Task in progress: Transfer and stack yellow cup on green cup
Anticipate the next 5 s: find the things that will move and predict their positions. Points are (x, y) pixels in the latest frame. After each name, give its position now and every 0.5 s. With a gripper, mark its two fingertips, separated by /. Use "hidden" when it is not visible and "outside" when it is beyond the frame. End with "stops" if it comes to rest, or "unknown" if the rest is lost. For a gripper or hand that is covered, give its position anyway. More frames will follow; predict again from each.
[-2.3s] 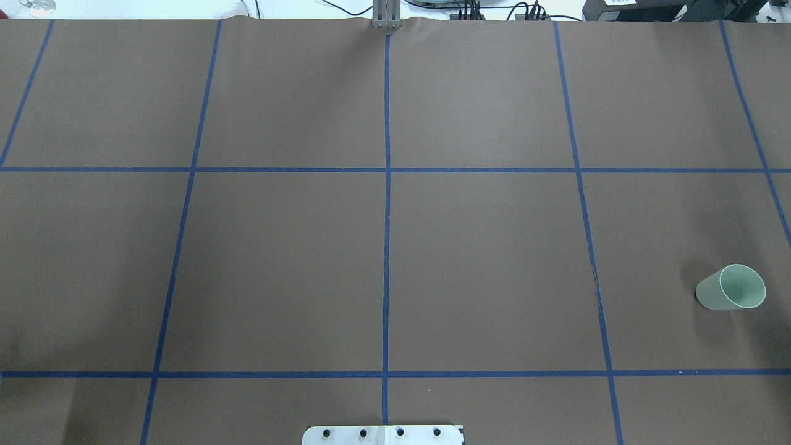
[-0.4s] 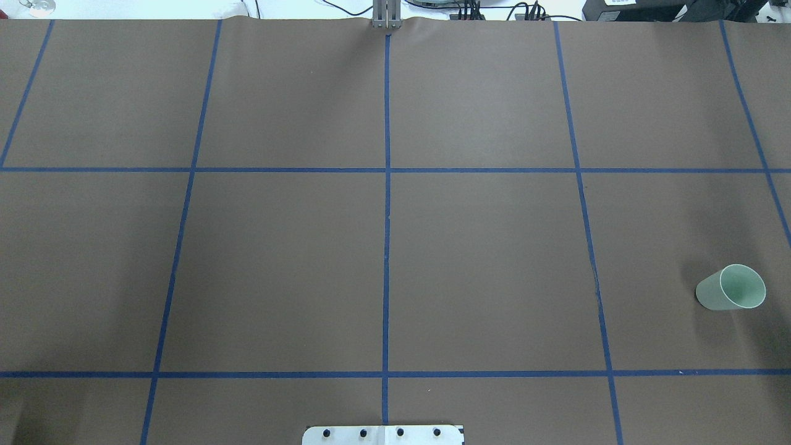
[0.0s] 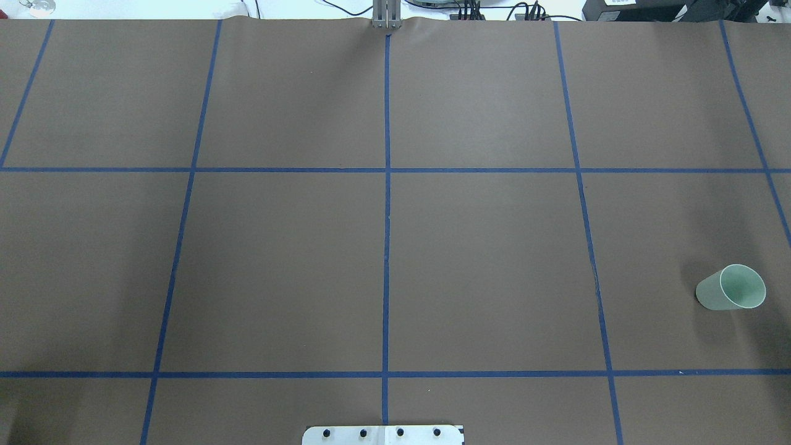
yellow cup: hidden hidden hidden hidden (5, 147) (126, 101) (265, 121) (336, 164) (383, 210) (409, 238) (424, 241)
left gripper: outside outside outside outside (0, 146)/(30, 146) (110, 106)/(150, 106) (250, 123)/(288, 135) (322, 164)/(356, 186) (370, 207)/(400, 234) (395, 232)/(426, 263) (405, 228)/(435, 266)
right gripper: outside outside outside outside outside outside (748, 143)/(757, 147) (657, 146)/(678, 145) (584, 147)/(617, 140) (505, 156)/(552, 151) (456, 179)/(508, 181)

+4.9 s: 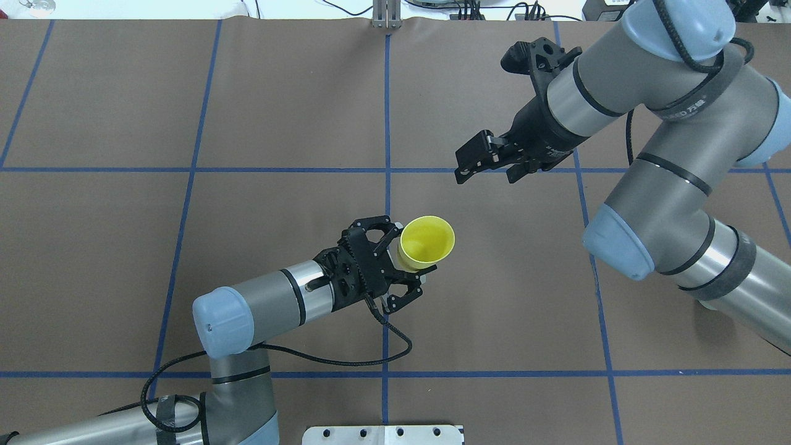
yellow cup: (424, 242) (424, 237) (425, 228) (426, 231) (427, 231) (433, 233) (438, 234) (443, 236) (451, 236) (466, 233) (495, 226)
left gripper: (405, 229)/(435, 267) (405, 222)/(434, 260) (404, 213)/(435, 251) (404, 219)/(439, 256) (405, 219)/(440, 256) (411, 219)/(446, 257) (416, 218)/(451, 258) (420, 221)/(456, 262) (426, 221)/(461, 264) (436, 219)/(467, 267) (444, 216)/(473, 269)
right gripper: (459, 176)/(510, 178) (439, 196)/(492, 199) (431, 209)/(486, 210) (430, 214)/(483, 214) (438, 222)/(490, 222) (440, 236)/(491, 235) (442, 238)/(488, 238) (450, 239)/(472, 240) (460, 237)/(471, 240) (477, 235)/(487, 237) (507, 229)/(516, 232)

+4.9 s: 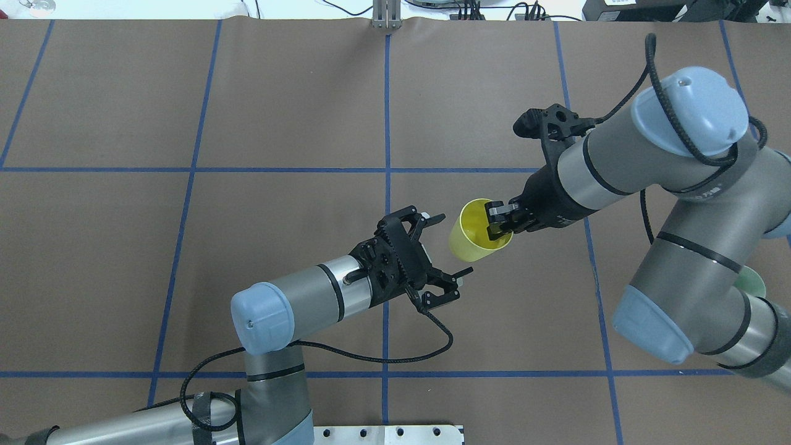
yellow cup: (480, 230) (583, 204) (686, 205) (752, 236) (761, 244) (764, 261) (763, 268) (762, 273) (760, 273) (758, 273) (753, 277)
left gripper: (444, 216)/(472, 269) (445, 212)/(477, 266) (435, 199)/(469, 251) (380, 174)/(421, 210) (363, 172)/(405, 204) stops
right gripper: (491, 232)/(501, 235) (595, 209)/(604, 213) (698, 212)/(707, 216) (767, 244)/(776, 248) (776, 252)/(784, 256) (779, 267)/(786, 271) (777, 274)/(785, 278) (776, 279)/(783, 283) (773, 279)/(781, 282) (771, 278)/(779, 282) (762, 273)/(780, 275)

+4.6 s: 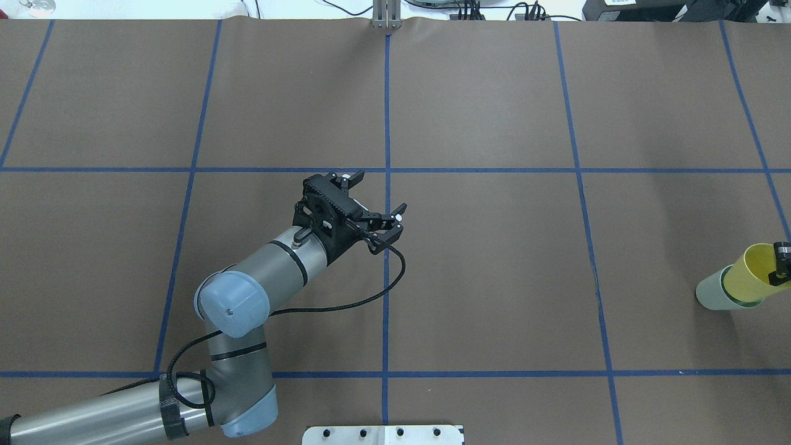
yellow cup: (758, 273) (750, 279) (743, 285) stops
right gripper: (770, 278)/(779, 282) (759, 272)/(781, 272) (748, 265)/(783, 263) (745, 238)/(784, 235) (744, 205)/(784, 202) (743, 172)/(784, 168) outside outside outside outside outside

